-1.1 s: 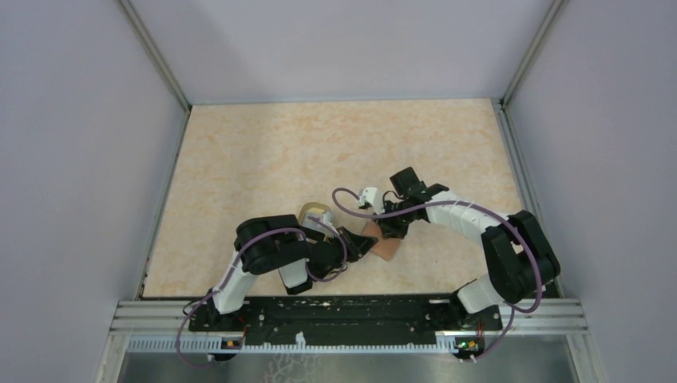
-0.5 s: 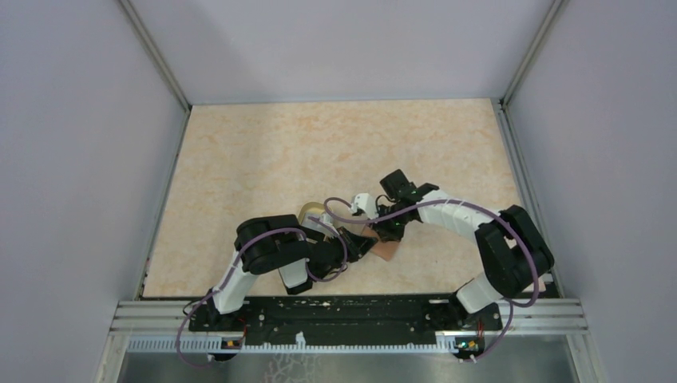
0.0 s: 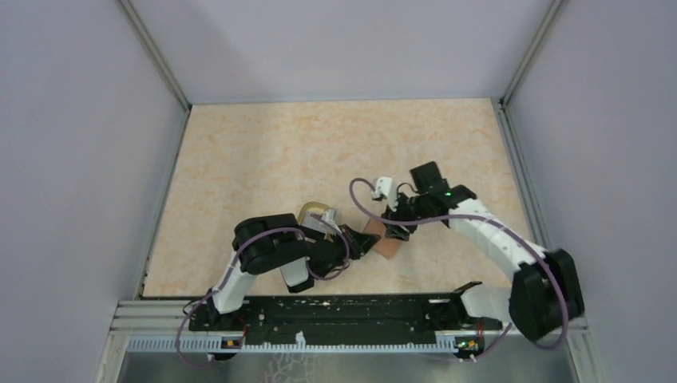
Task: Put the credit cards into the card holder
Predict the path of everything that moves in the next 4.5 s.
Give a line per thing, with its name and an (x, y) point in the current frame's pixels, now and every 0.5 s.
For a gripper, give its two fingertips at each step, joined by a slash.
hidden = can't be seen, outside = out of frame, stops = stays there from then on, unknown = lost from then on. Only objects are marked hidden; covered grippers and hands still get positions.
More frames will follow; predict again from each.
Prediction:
brown leather card holder: (383, 238) (401, 220) (394, 219) (393, 219) (388, 213) (380, 200) (335, 167) (306, 155) (292, 155) (285, 156)
tan oval tray with dark cards: (309, 233) (309, 233) (309, 233) (309, 233) (300, 225) (282, 209) (242, 177) (225, 167) (220, 169) (217, 169)
robot's left gripper: (378, 237)/(379, 237) (391, 212)/(405, 212) (365, 182)/(389, 193) (325, 219)/(342, 225) (327, 235)/(333, 237) (311, 218)/(311, 218) (255, 175)/(255, 175) (231, 167)/(239, 164) (229, 145)/(251, 138) (258, 171)/(270, 175)
robot's right gripper: (386, 235)/(390, 220) (405, 201)/(426, 177) (405, 193)/(428, 173) (388, 237)/(397, 213) (396, 234)/(404, 219) (390, 220)/(395, 213) (340, 174)/(342, 170) (282, 169)/(289, 155) (327, 156)/(349, 136) (375, 169)/(406, 153)

